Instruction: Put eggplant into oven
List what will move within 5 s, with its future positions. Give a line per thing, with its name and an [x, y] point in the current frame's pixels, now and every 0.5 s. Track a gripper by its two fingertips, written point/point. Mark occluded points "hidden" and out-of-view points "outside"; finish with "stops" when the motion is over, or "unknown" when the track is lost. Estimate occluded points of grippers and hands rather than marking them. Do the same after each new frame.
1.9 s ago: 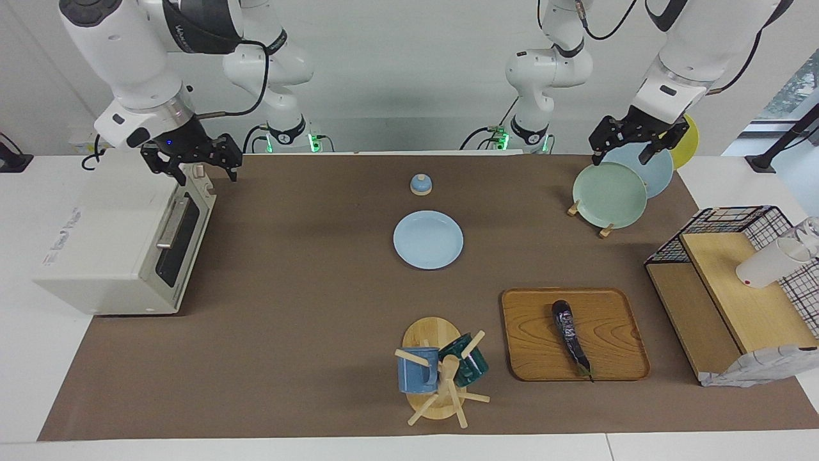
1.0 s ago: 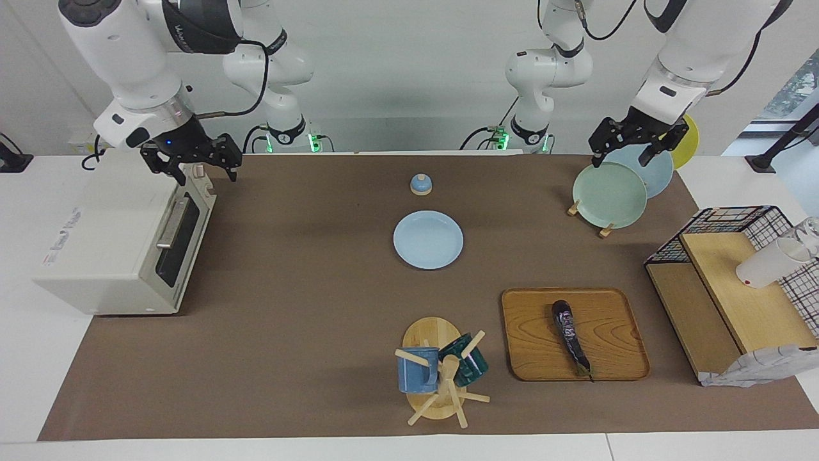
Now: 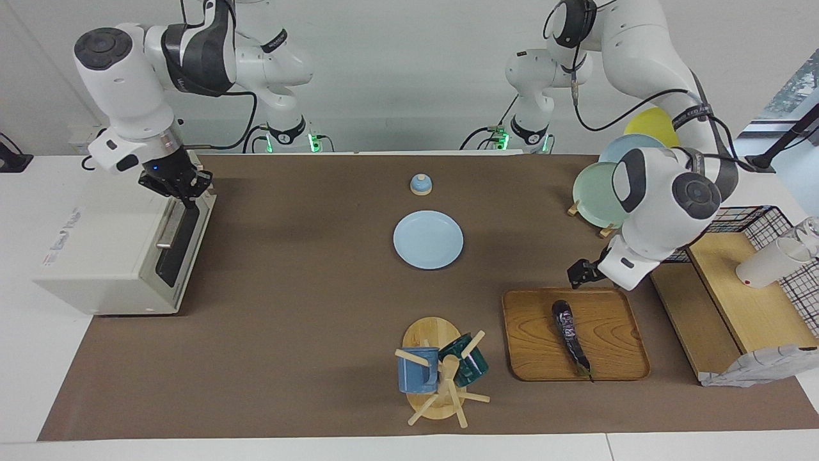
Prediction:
dark purple eggplant: [569, 336] [569, 336] [569, 336] [569, 336] [569, 336] [559, 318] [513, 271] [455, 252] [437, 248] [431, 245] [430, 245]
oven door with glass window: [183, 242] [183, 242] [183, 242] [191, 244] [202, 247] [214, 252] [221, 257] stops
robot's left gripper: [577, 284]/[616, 283] [573, 315]/[610, 316] [559, 323]/[596, 324] [551, 323]/[587, 326] [552, 325]/[574, 326] [552, 313]/[568, 314] [496, 248]/[513, 248] [434, 238]/[450, 239] [425, 238]/[439, 240] [421, 236]/[435, 238] [420, 235]/[453, 237]
robot's right gripper: [190, 205]/[190, 205] [178, 212]/[178, 212] [172, 216]/[172, 216] [194, 221]/[195, 221] [226, 237]/[227, 237] [247, 253]/[248, 253] [255, 260]/[256, 260] [259, 264]/[259, 264] [274, 262]/[274, 262] [283, 253]/[303, 253] [281, 250]/[308, 249]

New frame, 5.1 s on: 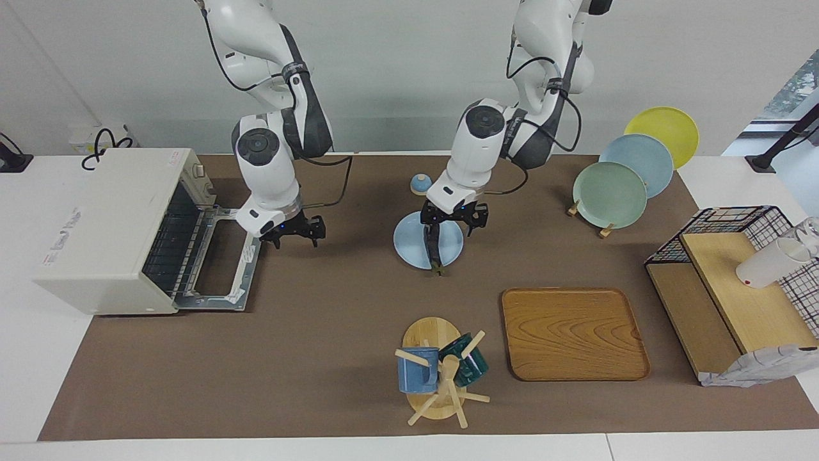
dark purple eggplant: [430, 245] [430, 245] [430, 245] [430, 245] [430, 245] [431, 240] [396, 232] [323, 241] [234, 249] [195, 251] [184, 248]
light blue plate: [427, 239] [427, 239] [427, 239] [427, 239] [427, 239] [427, 235] [396, 234] [323, 240] [234, 248] [196, 248] [182, 244]
robot's left gripper: [432, 234]/[467, 235] [521, 229]/[561, 229] [565, 194]/[607, 193] [576, 177]/[618, 175] [581, 166]/[624, 164] stops
robot's right gripper: [280, 247]/[314, 245] [339, 226]/[376, 223] [438, 209]/[473, 208] [453, 231]/[485, 228] [448, 233]/[468, 231] [453, 228]/[459, 227] [433, 228]/[433, 228] [360, 228]/[360, 228] [266, 235]/[267, 234] [232, 239]/[233, 239] [216, 231]/[217, 231]

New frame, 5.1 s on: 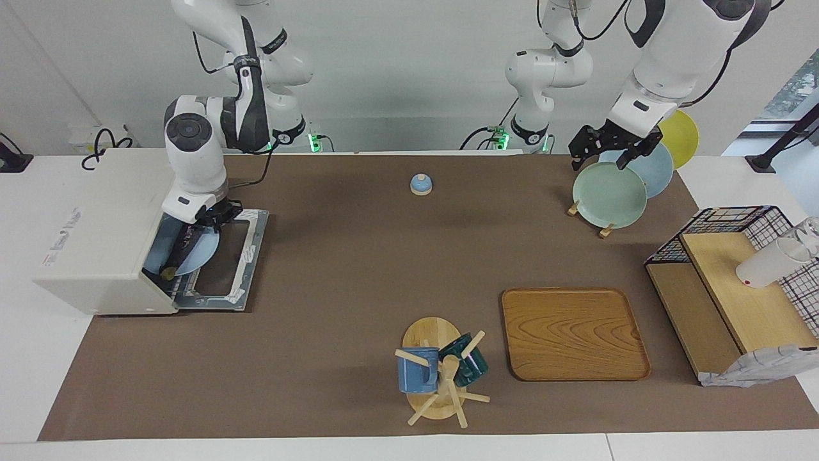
light blue plate: [180, 243] [176, 242] [180, 242] [180, 242] [180, 242] [180, 242] [180, 242] [178, 241] [167, 240] [155, 239] [151, 239]
oven door with glass window: [224, 259] [224, 259] [224, 259] [224, 259] [224, 259] [224, 259] [224, 259] [222, 257] [206, 250] [188, 243] [183, 242]
robot's right gripper: [216, 231]/[217, 230] [210, 230]/[212, 229] [208, 230]/[222, 227] [243, 232]/[248, 231] [282, 254]/[283, 254] [269, 262]/[270, 262] [260, 264]/[261, 264] [258, 263]/[259, 263] [232, 253]/[233, 253] [171, 235]/[172, 235] [162, 231]/[163, 231]

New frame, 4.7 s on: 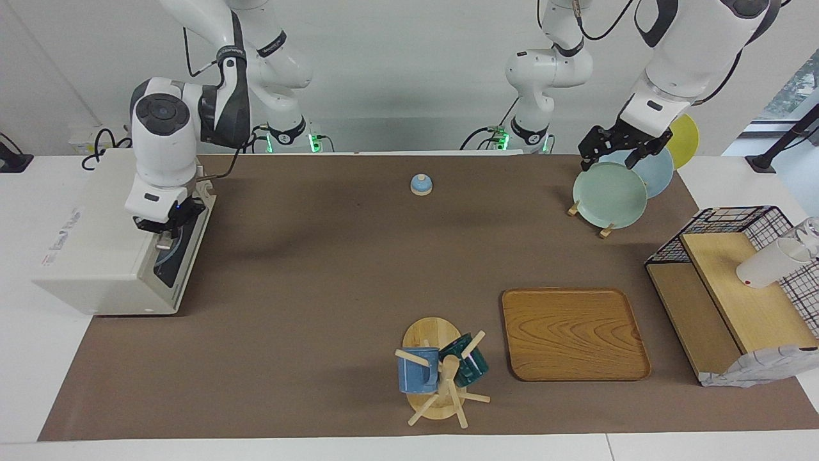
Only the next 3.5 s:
robot's right gripper: [171, 235]/[171, 235] [157, 222]/[159, 222] [171, 197]/[179, 195] [178, 186]/[203, 180] [175, 186]/[223, 176] [177, 176]/[225, 170] stops

